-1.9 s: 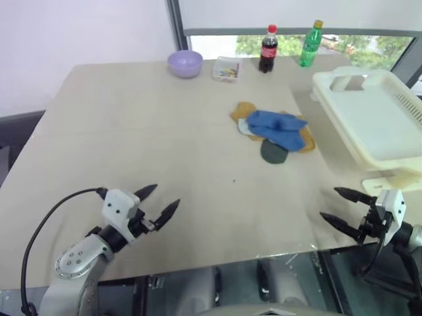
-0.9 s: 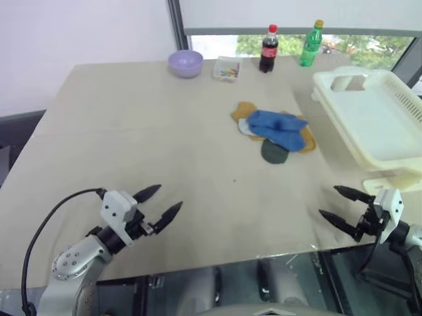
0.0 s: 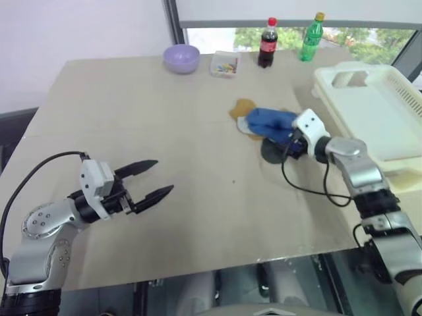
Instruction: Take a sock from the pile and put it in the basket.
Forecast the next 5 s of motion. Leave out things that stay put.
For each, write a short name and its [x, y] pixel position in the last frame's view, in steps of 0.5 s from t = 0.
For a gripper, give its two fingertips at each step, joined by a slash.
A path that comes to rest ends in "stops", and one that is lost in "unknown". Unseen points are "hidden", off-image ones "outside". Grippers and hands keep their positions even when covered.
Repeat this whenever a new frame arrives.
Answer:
right gripper: [274, 142]/[288, 122] [266, 130]/[279, 115] [265, 127]/[278, 113] [264, 125]/[276, 113] [263, 125]/[272, 115] [270, 126]/[277, 117] [286, 131]/[293, 119] [289, 134]/[296, 120] [287, 132]/[292, 121] [288, 124]/[290, 120] [286, 126]/[293, 113]

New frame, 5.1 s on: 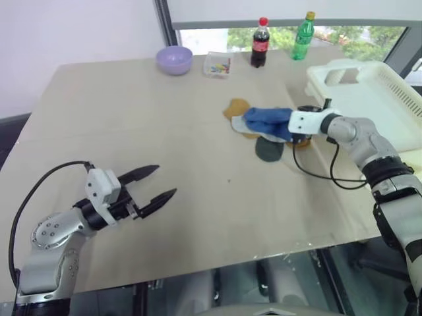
blue sock: [273, 117] [272, 117] [261, 130] [247, 156] [251, 176] [257, 184] [254, 185] [248, 188] [234, 204] stops
left gripper: [160, 165]/[177, 188] [161, 166]/[178, 188] [161, 166]/[178, 188] [163, 164]/[180, 187] [166, 164]/[182, 187] [173, 163]/[187, 187] [176, 165]/[190, 189] [185, 172]/[195, 199] [185, 174]/[194, 201] [183, 165]/[193, 192] [182, 166]/[192, 193]
right gripper: [285, 127]/[293, 111] [285, 122]/[286, 119] [262, 138]/[263, 136] [252, 160]/[252, 157] [273, 180]/[274, 177] [286, 194]/[287, 190] [279, 189]/[282, 172] [254, 186]/[259, 170] [242, 204]/[248, 188] [267, 134]/[277, 120] [269, 136]/[280, 124]

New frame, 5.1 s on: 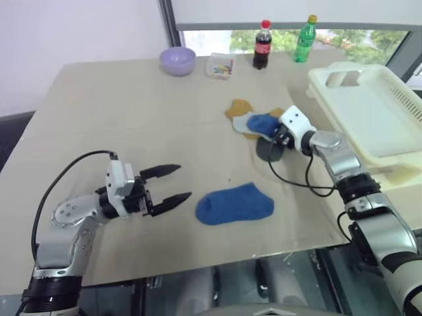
blue sock: [276, 128] [274, 128] [274, 126] [273, 122] [259, 128] [228, 157] [225, 163] [223, 168] stops
left gripper: [181, 166]/[192, 193] [181, 165]/[191, 192] [180, 165]/[191, 191] [180, 163]/[191, 190] [179, 164]/[191, 190] [179, 165]/[190, 191] [176, 158]/[190, 180] [174, 151]/[189, 170] [180, 156]/[194, 174] [185, 160]/[195, 174] [192, 171]/[193, 173]
right gripper: [270, 136]/[280, 124] [270, 134]/[277, 126] [272, 132]/[274, 128] [270, 126]/[272, 123] [258, 130]/[260, 127] [229, 158]/[230, 155] [238, 167]/[240, 165] [248, 176]/[249, 174] [247, 173]/[249, 170] stops

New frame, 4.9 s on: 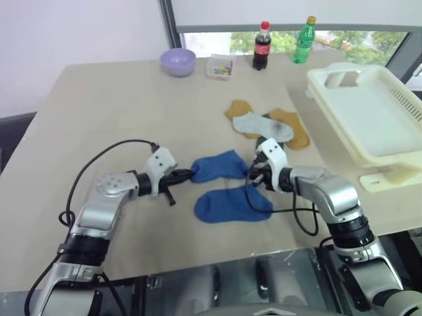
blue sock: [222, 167] [222, 169] [224, 181] [229, 195] [233, 203] [235, 203] [237, 201] stops
left gripper: [193, 171]/[194, 174] [190, 171]/[190, 174] [189, 183]/[190, 185] [193, 198]/[193, 201] [194, 203]/[194, 206] [199, 198]/[199, 201] [203, 197]/[203, 199] [203, 200]/[203, 203] [204, 201]/[204, 203] [204, 199]/[204, 201] [206, 193]/[212, 201]
right gripper: [245, 174]/[247, 171] [248, 174]/[249, 171] [253, 183]/[253, 181] [260, 198]/[261, 196] [264, 211]/[265, 208] [266, 215]/[267, 212] [266, 211]/[267, 208] [265, 217]/[274, 206] [247, 194]/[253, 172] [242, 212]/[244, 191] [242, 211]/[244, 191]

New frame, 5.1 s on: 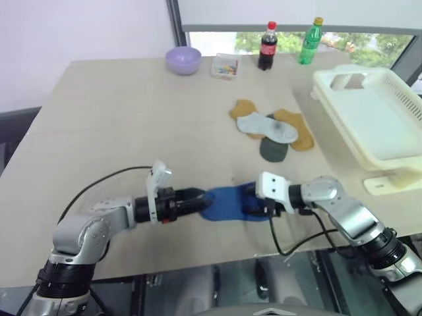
blue sock: [238, 203] [238, 203] [237, 204] [236, 205] [237, 205] [238, 204] [239, 205] [242, 204] [247, 204] [253, 205] [261, 206]
blue sock: [239, 201] [238, 202] [237, 203] [236, 204] [238, 203] [238, 202] [238, 203] [242, 202] [247, 202] [252, 202] [261, 204]
left gripper: [206, 192]/[214, 201] [207, 207]/[212, 218] [203, 214]/[210, 229] [198, 220]/[206, 238] [204, 215]/[215, 230] [214, 202]/[223, 207] [219, 195]/[221, 197] [225, 191]/[227, 193] [234, 191]/[236, 193] [242, 190]/[244, 192] [247, 192]/[249, 194]
right gripper: [242, 211]/[244, 191] [241, 211]/[243, 191] [240, 212]/[242, 191] [238, 212]/[240, 192] [239, 212]/[240, 192] [237, 213]/[239, 192] [236, 213]/[238, 193] [236, 213]/[238, 193] [237, 213]/[239, 193] [242, 214]/[244, 191] [255, 216]/[257, 188]

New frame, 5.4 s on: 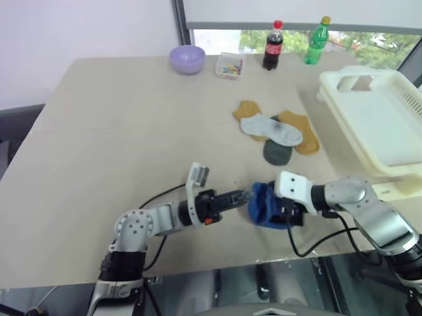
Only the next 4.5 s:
blue sock: [268, 207] [255, 215] [239, 206] [243, 212] [244, 213] [243, 213] [245, 211] [245, 211] [247, 204] [261, 173]
blue sock: [268, 205] [255, 213] [239, 204] [243, 210] [244, 211] [243, 211] [245, 209] [245, 209] [247, 203] [261, 172]
left gripper: [252, 194]/[254, 196] [253, 193]/[255, 195] [233, 191]/[235, 193] [235, 192]/[237, 194] [243, 196]/[245, 197] [246, 199]/[248, 201] [245, 202]/[247, 204] [243, 197]/[246, 200] [236, 180]/[246, 190] [243, 163]/[258, 185]
right gripper: [265, 218]/[267, 185] [243, 215]/[244, 182] [228, 203]/[225, 170] [237, 218]/[236, 184] [251, 213]/[250, 178] [256, 226]/[264, 197] [245, 214]/[260, 203] [251, 218]/[254, 215] [254, 211]/[256, 209] [264, 180]/[266, 178]

